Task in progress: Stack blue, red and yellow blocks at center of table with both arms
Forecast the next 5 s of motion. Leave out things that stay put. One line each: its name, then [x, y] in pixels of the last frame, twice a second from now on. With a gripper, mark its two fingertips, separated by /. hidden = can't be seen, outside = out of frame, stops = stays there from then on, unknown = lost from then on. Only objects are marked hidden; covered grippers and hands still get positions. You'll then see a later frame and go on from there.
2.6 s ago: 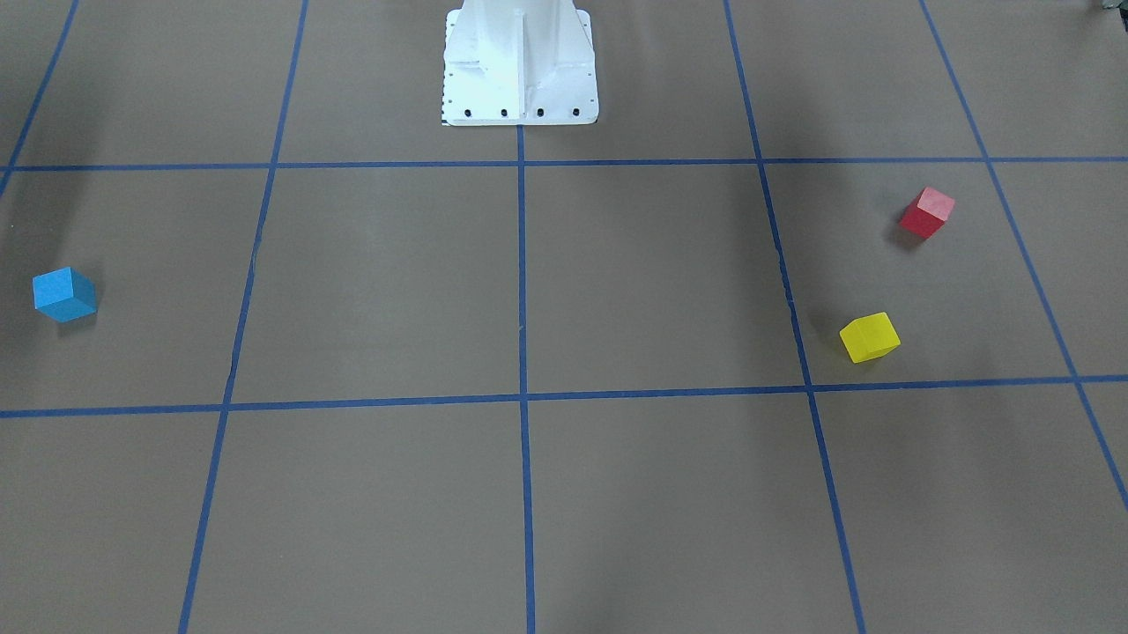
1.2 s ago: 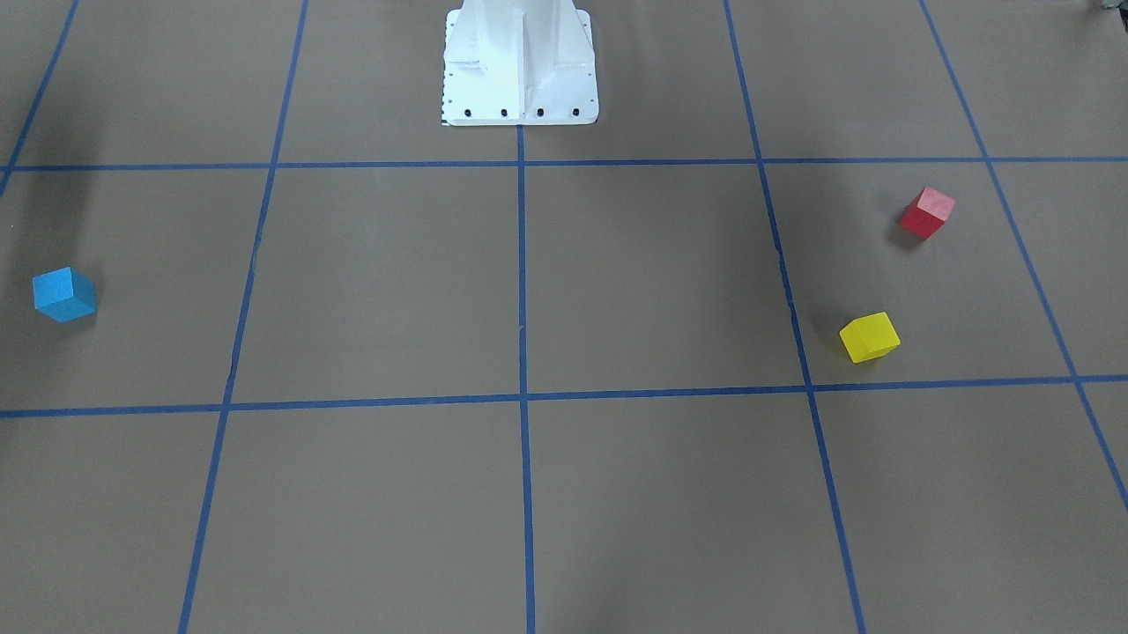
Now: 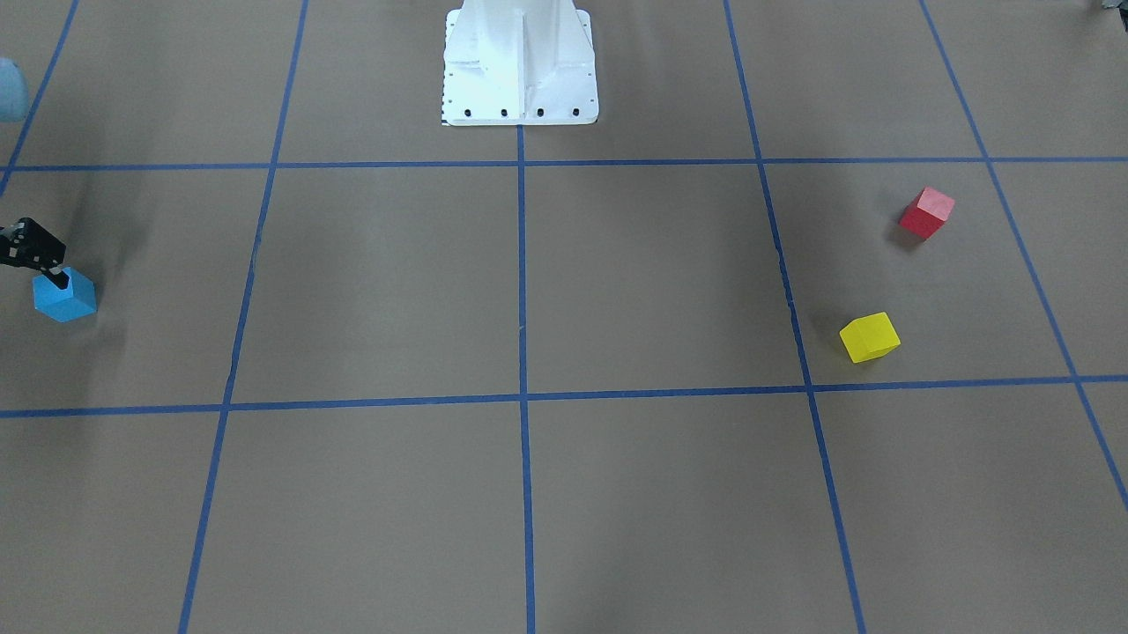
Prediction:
blue block: [64, 294] [64, 294] [88, 308] [115, 324] [180, 336] [385, 331] [525, 319] stops
robot's left gripper: outside outside outside outside outside outside outside outside outside outside [1117, 277]/[1046, 250]
robot's right gripper: [64, 286]/outside [80, 288]/[13, 303] [91, 290]/[37, 303] [103, 298]/[66, 307] [197, 344]/[158, 349] [423, 332]/[385, 332] [547, 321]/[511, 321] [543, 317]/[508, 318] [558, 312]/[502, 315] [493, 352]/[417, 354] [164, 383]/[71, 398]

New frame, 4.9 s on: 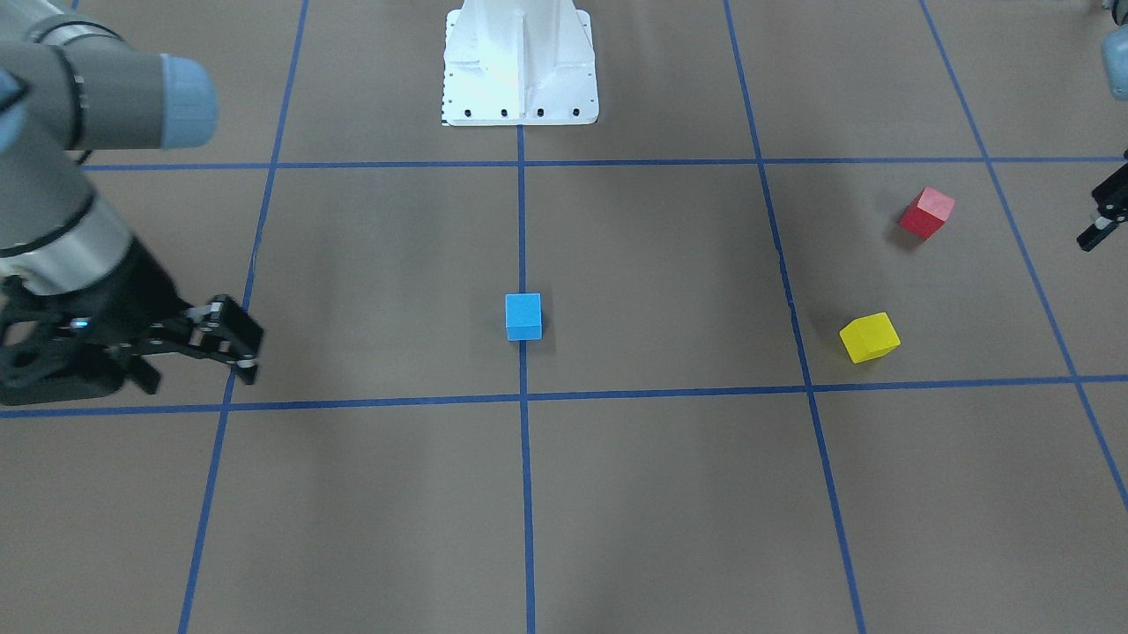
red block: [927, 211] [927, 211] [927, 211] [927, 211] [927, 211] [927, 211] [924, 213] [914, 204] [868, 229] [741, 257] [624, 273]
robot's left gripper: outside/[1086, 248] [1032, 282]/[967, 263] [994, 246]/[934, 220] [957, 226]/[903, 203] [966, 214]/[912, 191] [957, 223]/[905, 201] [937, 231]/[893, 211] [916, 222]/[888, 207] [887, 241]/[855, 226] [765, 273]/[727, 263] [601, 287]/[562, 282]
robot's right gripper: [249, 382]/[159, 391] outside outside outside outside outside outside outside outside outside outside

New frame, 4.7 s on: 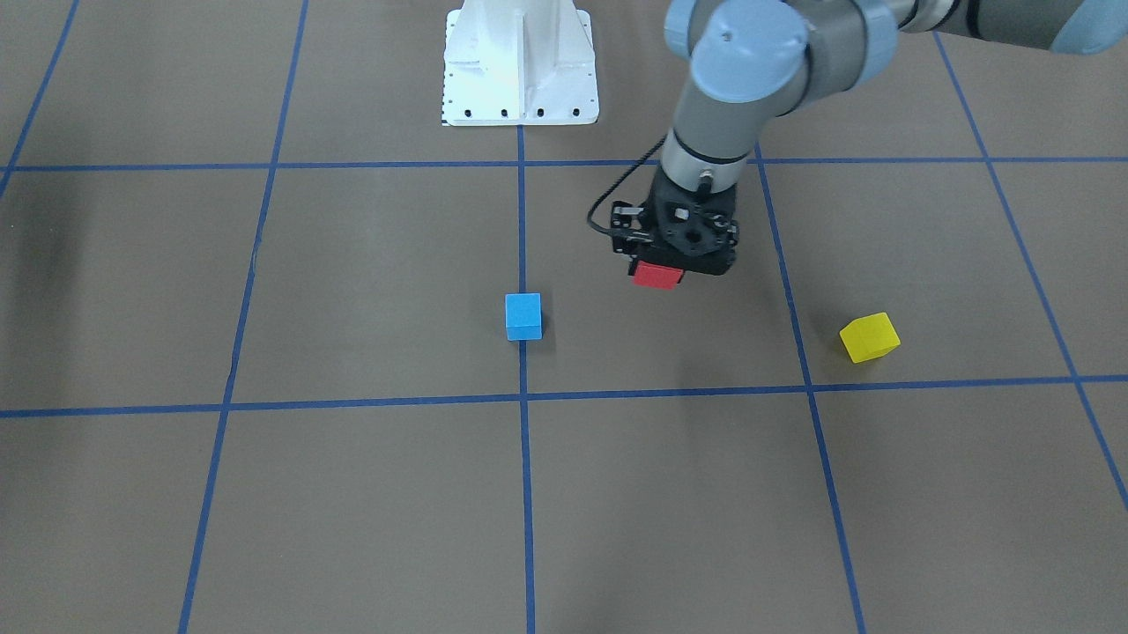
red block: [659, 266] [591, 280] [530, 293] stops
robot's left gripper: [681, 278]/[641, 271] [564, 293]/[524, 291] [549, 305]/[511, 303] [542, 311]/[505, 308] [545, 315]/[509, 312] [544, 312]/[508, 309] [542, 311]/[506, 308] [543, 312]/[506, 309] [552, 309]/[489, 301] [676, 318]/[609, 298] [865, 325]/[799, 298]

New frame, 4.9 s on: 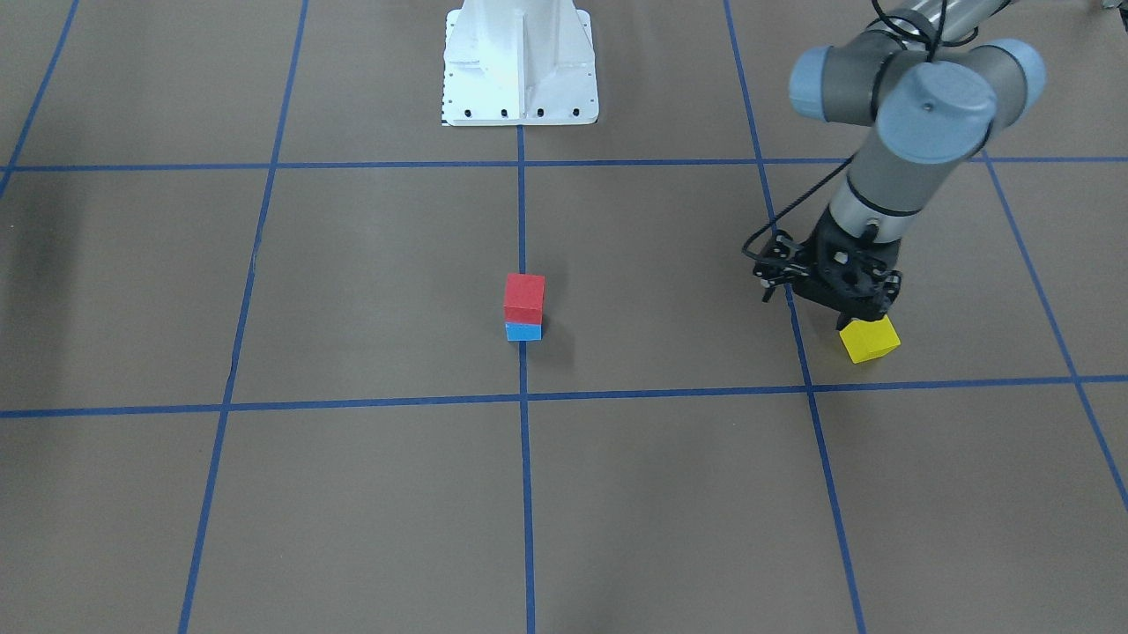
yellow block: [869, 336] [869, 336] [869, 337] [871, 338] [867, 336] [863, 334] [852, 332] [691, 302] [552, 277] [541, 277] [531, 278]
robot's left gripper: [833, 324]/[766, 298] [913, 307]/[850, 288] [932, 326]/[869, 327] [903, 342]/[843, 346] [899, 340]/[841, 344] [888, 343]/[851, 344] [853, 338]/[817, 338] [705, 306]/[665, 305] [562, 280]/[521, 279] [537, 281]/[497, 280] [541, 284]/[502, 282]

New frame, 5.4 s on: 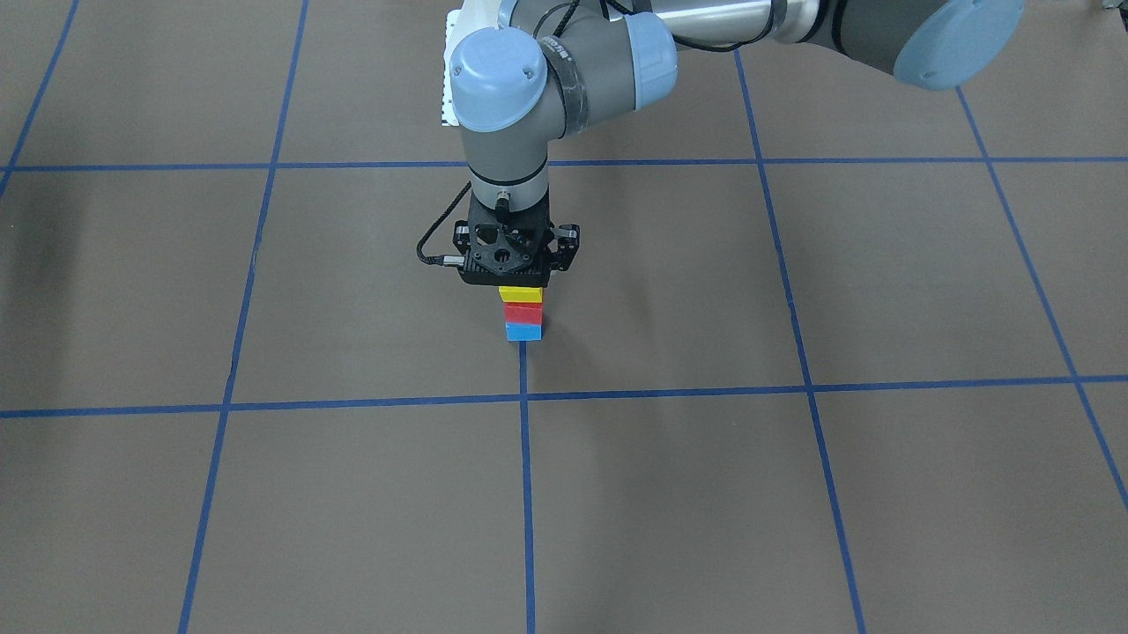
robot's left gripper: [541, 283]/[503, 281] [541, 283]/[503, 281] [541, 282]/[498, 279] [597, 283]/[525, 274] [912, 284]/[825, 262] outside/[1090, 259] outside outside stops

